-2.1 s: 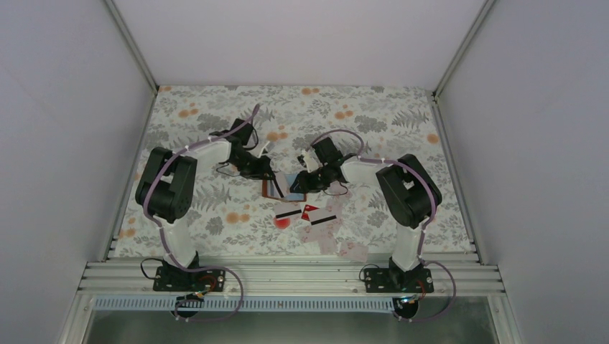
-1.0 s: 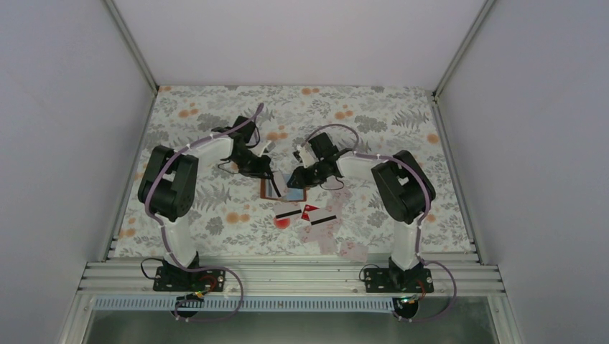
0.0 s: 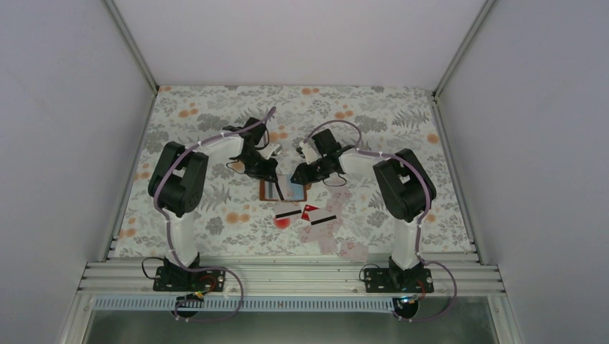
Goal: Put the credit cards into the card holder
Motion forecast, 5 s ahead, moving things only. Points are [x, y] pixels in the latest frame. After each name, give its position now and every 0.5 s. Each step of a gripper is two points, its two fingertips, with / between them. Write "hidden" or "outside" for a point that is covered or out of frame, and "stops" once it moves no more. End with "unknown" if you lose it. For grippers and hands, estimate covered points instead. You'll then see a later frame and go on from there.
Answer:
robot's right gripper: [293, 181]/[297, 180] [293, 181]/[298, 180] [293, 181]/[298, 180] [294, 181]/[298, 180] [294, 181]/[298, 180] [294, 181]/[298, 180] [294, 181]/[298, 180] [296, 180]/[300, 179] [306, 186]/[315, 184] [305, 201]/[313, 201] [302, 196]/[309, 198]

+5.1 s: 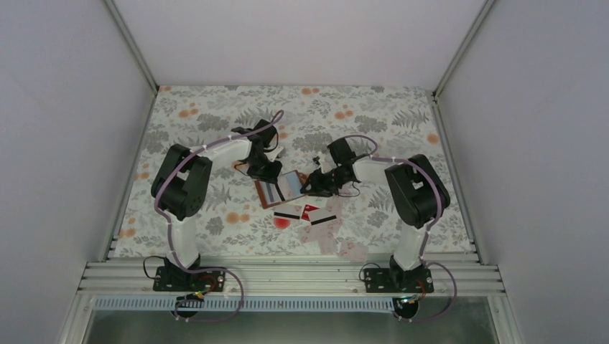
robot's right gripper: [301, 192]/[308, 194] [301, 178]/[307, 179] [293, 187]/[296, 187] [290, 188]/[292, 188] [290, 187]/[292, 187] [289, 186]/[290, 186] [288, 186]/[290, 186] [288, 186]/[290, 185] [289, 185]/[290, 185] stops

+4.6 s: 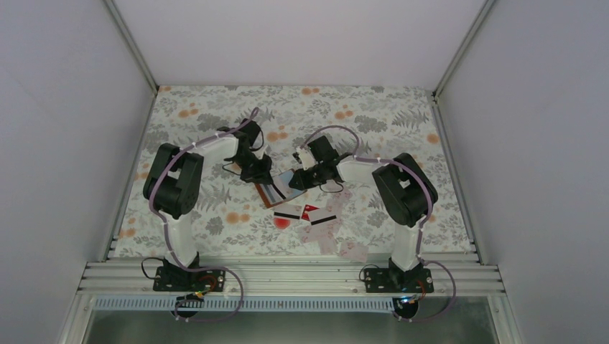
robot's left gripper: [272, 183]/[272, 183] [272, 186]/[272, 186] [274, 185]/[274, 185] [275, 186]/[275, 186] [276, 184]/[277, 184] [278, 181]/[279, 181] [272, 178]/[285, 175] [259, 175]/[280, 173] [271, 183]/[277, 183] [272, 189]/[276, 189] [273, 189]/[277, 189]
robot's right gripper: [290, 185]/[293, 184] [292, 184]/[294, 184] [289, 183]/[291, 182] [301, 183]/[308, 181] [299, 185]/[304, 184] [299, 186]/[303, 185] [297, 188]/[301, 187] [298, 190]/[303, 189] [296, 180]/[300, 178] [293, 178]/[298, 177] [293, 184]/[298, 183]

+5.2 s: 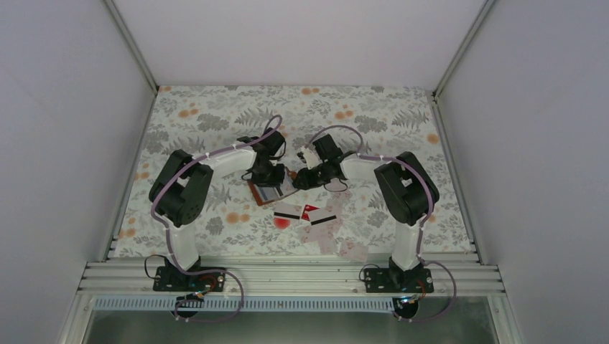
white card with black stripe: [280, 184] [283, 182] [284, 181] [283, 181] [281, 181] [281, 181] [281, 181] [279, 181] [276, 181] [273, 181] [263, 181]
robot's left gripper: [275, 185]/[280, 185] [279, 179]/[283, 179] [277, 168]/[282, 168] [263, 180]/[268, 180] [256, 188]/[261, 188] stops
robot's right gripper: [293, 186]/[297, 185] [296, 189]/[301, 188] [301, 184]/[307, 183] [296, 183]/[302, 182] [288, 184]/[293, 184] [285, 184]/[290, 185] [287, 185]/[293, 185] [283, 187]/[289, 187] [280, 185]/[286, 186] [276, 183]/[281, 184] [267, 182]/[272, 183]

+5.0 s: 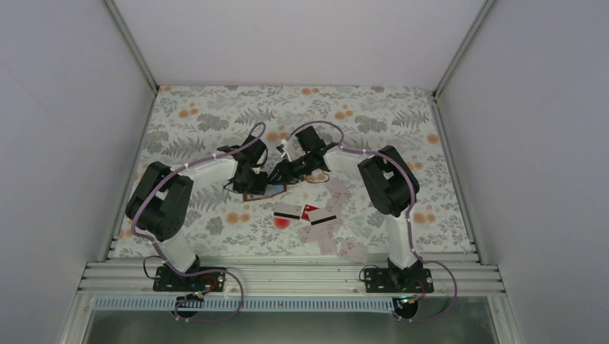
brown card holder: [264, 184] [258, 186] [254, 187] stops
white card with black stripe: [262, 181] [254, 185] [247, 187] hidden [243, 188] [243, 188] [243, 188] [243, 188] [243, 188] [243, 188] hidden
robot's left gripper: [258, 191]/[261, 192] [250, 181]/[253, 180] [241, 182]/[244, 181] [237, 175]/[240, 174] [234, 174]/[237, 173] [241, 176]/[244, 175] [245, 170]/[251, 169] [276, 173]/[293, 182] [316, 196]/[329, 213] [320, 207]/[331, 226] [316, 206]/[325, 225]
robot's right gripper: [267, 182]/[271, 183] [257, 180]/[261, 181] [247, 185]/[251, 185] [239, 192]/[243, 192] [235, 198]/[239, 197] [240, 194]/[245, 192] [269, 193]/[276, 187] [318, 175]/[338, 168] [349, 163]/[377, 164] [355, 168]/[382, 172] [353, 171]/[380, 174]

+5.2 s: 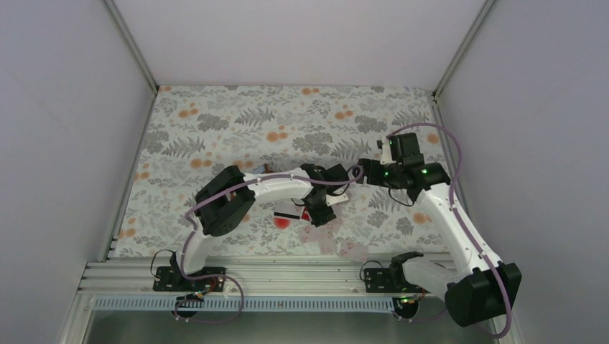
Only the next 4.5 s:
white card with black stripe: hidden hidden [324, 215] [325, 216] hidden hidden [327, 215] [329, 205] [333, 183] [336, 167]
robot's left gripper: [316, 207]/[324, 224] [316, 207]/[322, 220] [319, 208]/[322, 215] [321, 202]/[331, 218] [320, 204]/[331, 229] [320, 210]/[327, 226] [321, 212]/[326, 223] [323, 205]/[328, 216] [322, 178]/[330, 188] [328, 168]/[336, 177]
robot's right gripper: [353, 171]/[380, 175] [352, 171]/[379, 175] [352, 170]/[379, 174] [351, 178]/[378, 183] [363, 180]/[391, 190] [367, 181]/[395, 193] [367, 181]/[394, 193] [364, 180]/[391, 193] [350, 173]/[372, 184] [336, 164]/[346, 172]

